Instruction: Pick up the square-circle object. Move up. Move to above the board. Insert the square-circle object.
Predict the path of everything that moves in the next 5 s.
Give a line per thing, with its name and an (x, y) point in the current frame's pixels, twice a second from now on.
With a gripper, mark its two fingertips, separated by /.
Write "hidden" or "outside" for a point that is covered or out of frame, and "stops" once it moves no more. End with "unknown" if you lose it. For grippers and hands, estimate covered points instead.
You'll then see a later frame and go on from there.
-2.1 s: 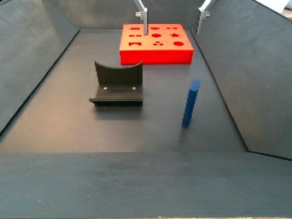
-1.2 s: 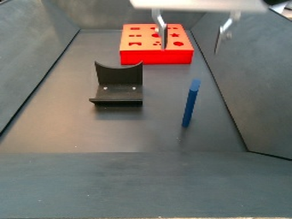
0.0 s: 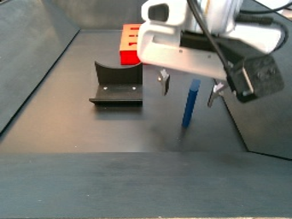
blue two-pronged peg: (191, 103) (189, 102) (187, 102) (184, 98) (188, 79) (181, 56) (177, 27) (178, 1) (174, 1) hidden hidden
gripper: (168, 94)/(206, 104) (178, 97)/(196, 102) (178, 97)/(195, 102) (176, 94)/(194, 99) (179, 76)/(199, 81) (172, 52)/(192, 57) (168, 20)/(191, 24) outside outside outside outside

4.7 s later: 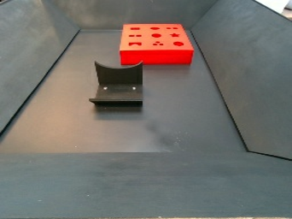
blue two-pronged peg: hidden hidden hidden hidden (166, 1) (167, 2) (168, 3) (170, 5) (174, 9) (175, 12) (176, 15)
gripper: outside outside outside outside outside outside outside (170, 1)/(171, 4) (175, 5)/(176, 7) (174, 8)/(176, 11) (172, 9)/(173, 12)

